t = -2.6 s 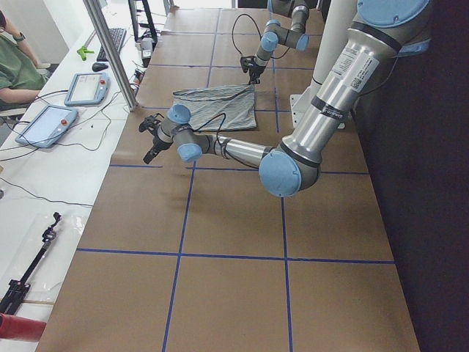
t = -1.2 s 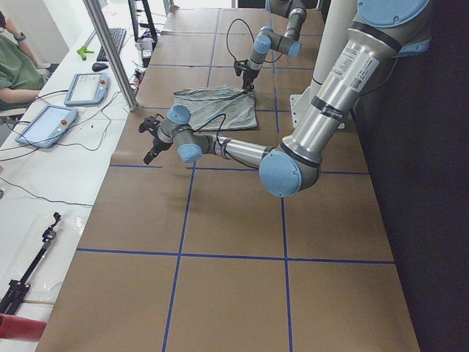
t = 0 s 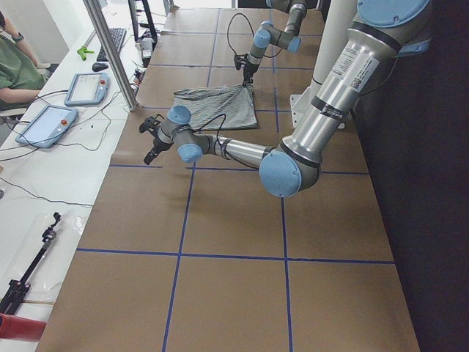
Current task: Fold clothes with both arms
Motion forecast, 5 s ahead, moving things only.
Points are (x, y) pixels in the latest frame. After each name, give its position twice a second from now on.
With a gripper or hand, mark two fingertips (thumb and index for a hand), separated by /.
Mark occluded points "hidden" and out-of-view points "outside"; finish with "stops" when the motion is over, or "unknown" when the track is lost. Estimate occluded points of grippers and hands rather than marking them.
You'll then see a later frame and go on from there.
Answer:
human hand with wristwatch: (2, 21)/(0, 17) (2, 22)/(0, 17) (2, 22)/(0, 18) (2, 23)/(0, 18) (2, 23)/(0, 18) (2, 23)/(0, 18) (3, 22)/(0, 17) (12, 23)/(11, 18) (25, 29)/(26, 23) stops
robot's left gripper: (148, 163)/(159, 152) (148, 163)/(159, 151) (149, 163)/(161, 151) (149, 163)/(161, 151) (150, 165)/(162, 153) (150, 166)/(162, 154) (150, 166)/(162, 154) (150, 166)/(162, 154) (151, 167)/(162, 155) (154, 162)/(165, 150) (188, 147)/(195, 132)
robot's right gripper: (244, 86)/(244, 86) (245, 87)/(244, 82) (233, 85)/(232, 74) (214, 90)/(214, 82) (202, 98)/(203, 91) (201, 98)/(202, 93) (202, 96)/(202, 96) (204, 92)/(204, 92) (204, 91)/(204, 89) (203, 86)/(203, 77) (215, 70)/(215, 62)

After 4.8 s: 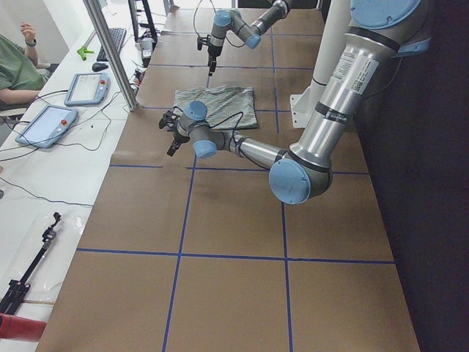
human hand with wristwatch: (22, 28)/(23, 23) (22, 27)/(23, 22) (22, 28)/(25, 22) (24, 23)/(28, 17) (31, 17)/(35, 11) (35, 17)/(41, 11) (31, 18)/(35, 13) (25, 19)/(28, 13) (19, 20)/(20, 13) (13, 20)/(13, 14) (7, 21)/(5, 16)
robot's left gripper: (170, 154)/(180, 141) (216, 136)/(219, 120) (241, 131)/(240, 115) (249, 129)/(246, 119) (251, 126)/(249, 121) (252, 126)/(251, 121) (253, 126)/(252, 121) (253, 123)/(253, 123) stops
robot's right gripper: (210, 77)/(209, 68) (220, 66)/(221, 59) (225, 66)/(227, 62) (226, 67)/(229, 63) (226, 67)/(229, 63) (227, 67)/(229, 63) (227, 68)/(229, 64) (229, 74)/(233, 70) (237, 85)/(241, 81) (244, 91)/(249, 85) (246, 93)/(251, 87)

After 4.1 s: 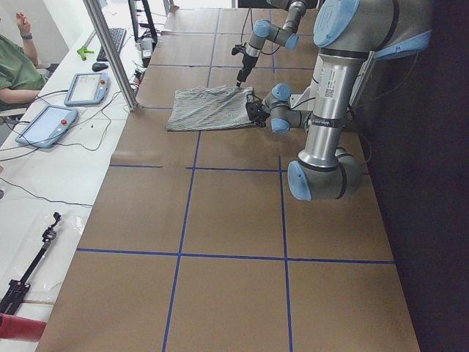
striped shirt: (213, 109) (213, 109) (213, 109) (213, 109) (213, 109) (213, 109) (213, 108) (213, 108) (227, 106) (231, 107) (232, 108)
human hand with wristwatch: (18, 20)/(18, 12) (11, 20)/(11, 15) (5, 21)/(3, 17) (2, 21)/(0, 17) (2, 21)/(0, 17) (2, 21)/(0, 16) (1, 21)/(0, 16) (1, 21)/(0, 16) (1, 21)/(0, 16) (1, 27)/(0, 22) (1, 30)/(0, 26)
robot's left gripper: (253, 122)/(253, 122) (253, 122)/(253, 122) (253, 121)/(253, 120) (253, 120)/(253, 120) (253, 120)/(253, 119) (253, 119)/(253, 119) (253, 119)/(253, 119) (256, 113)/(256, 112) (265, 96)/(265, 95) (270, 92)/(270, 92) (249, 99)/(249, 98)
robot's right gripper: (238, 87)/(243, 83) (245, 92)/(250, 86) (246, 94)/(251, 88) (245, 96)/(249, 90) (244, 96)/(248, 91) (244, 96)/(248, 91) (246, 95)/(246, 94) (246, 93)/(246, 92) (259, 74)/(259, 73) (260, 69)/(260, 69) (238, 76)/(238, 76)

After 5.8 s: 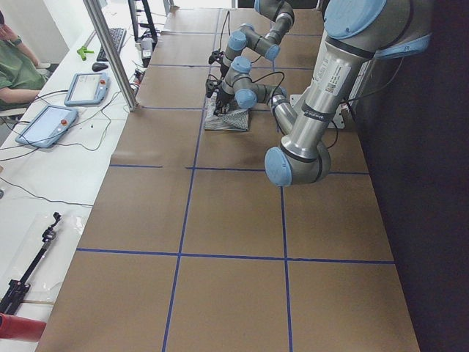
robot's left gripper: (216, 113)/(216, 113) (211, 122)/(211, 122) (209, 123)/(210, 117) (202, 128)/(206, 115) (201, 129)/(206, 115) (202, 129)/(206, 115) (202, 129)/(206, 116) (208, 128)/(211, 115) (220, 128)/(221, 115) (215, 132)/(217, 119) (196, 133)/(199, 122)
robot's right gripper: (221, 89)/(221, 89) (221, 91)/(221, 90) (220, 93)/(222, 89) (222, 97)/(226, 87) (229, 104)/(231, 93) (219, 102)/(221, 90) (195, 90)/(199, 78) (189, 81)/(192, 69) stops

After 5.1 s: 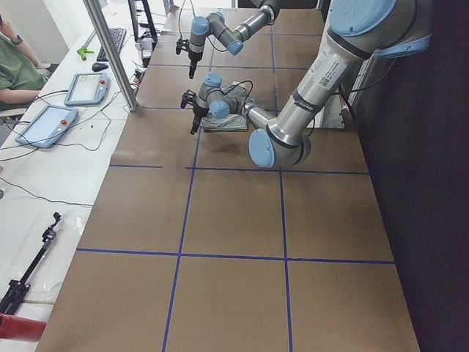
human hand with wristwatch: (1, 26)/(0, 21) (11, 27)/(11, 22) (17, 31)/(18, 25) (20, 34)/(22, 29) (21, 34)/(22, 29) (23, 34)/(27, 28) (25, 33)/(32, 27) (24, 34)/(32, 27) (24, 34)/(31, 27) (24, 34)/(31, 27) (36, 33)/(42, 27)
robot's left gripper: (192, 134)/(195, 122) (182, 133)/(187, 121) (183, 132)/(190, 120) (183, 133)/(189, 120) (182, 133)/(189, 120) (183, 133)/(189, 121) (183, 132)/(189, 120) (185, 131)/(192, 118) (194, 129)/(202, 116) (188, 140)/(201, 128) (190, 179)/(205, 163)
robot's right gripper: (192, 79)/(194, 68) (195, 81)/(197, 70) (207, 95)/(210, 87) (212, 98)/(214, 93) (212, 97)/(213, 95) (209, 93)/(209, 93) (207, 91)/(207, 91) (203, 90)/(205, 83) (205, 67)/(206, 58) (217, 35)/(216, 26) (228, 16)/(227, 8)

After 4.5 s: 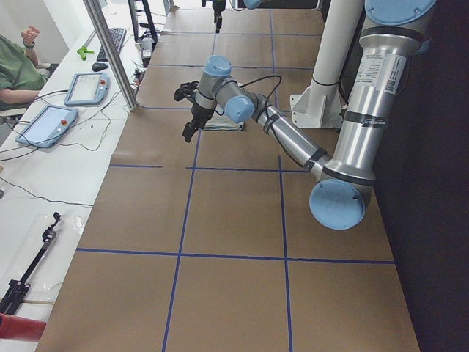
human hand with wristwatch: (24, 34)/(31, 27) (36, 33)/(43, 27) (49, 31)/(55, 27) (55, 31)/(61, 28) (55, 33)/(62, 30) (56, 34)/(63, 32) (55, 34)/(62, 33) (52, 31)/(58, 28) (50, 29)/(55, 24) stops
robot's left gripper: (187, 142)/(200, 130) (192, 182)/(206, 165) (197, 227)/(207, 203) (203, 249)/(209, 223) (209, 250)/(212, 223) (204, 254)/(208, 227) (191, 257)/(197, 232) (192, 257)/(203, 233) (196, 259)/(207, 234) (202, 259)/(212, 234) (208, 262)/(217, 237)
robot's right gripper: (218, 34)/(216, 25) (228, 16)/(227, 8) (234, 9)/(234, 2) (242, 7)/(242, 0) (244, 10)/(245, 4) stops

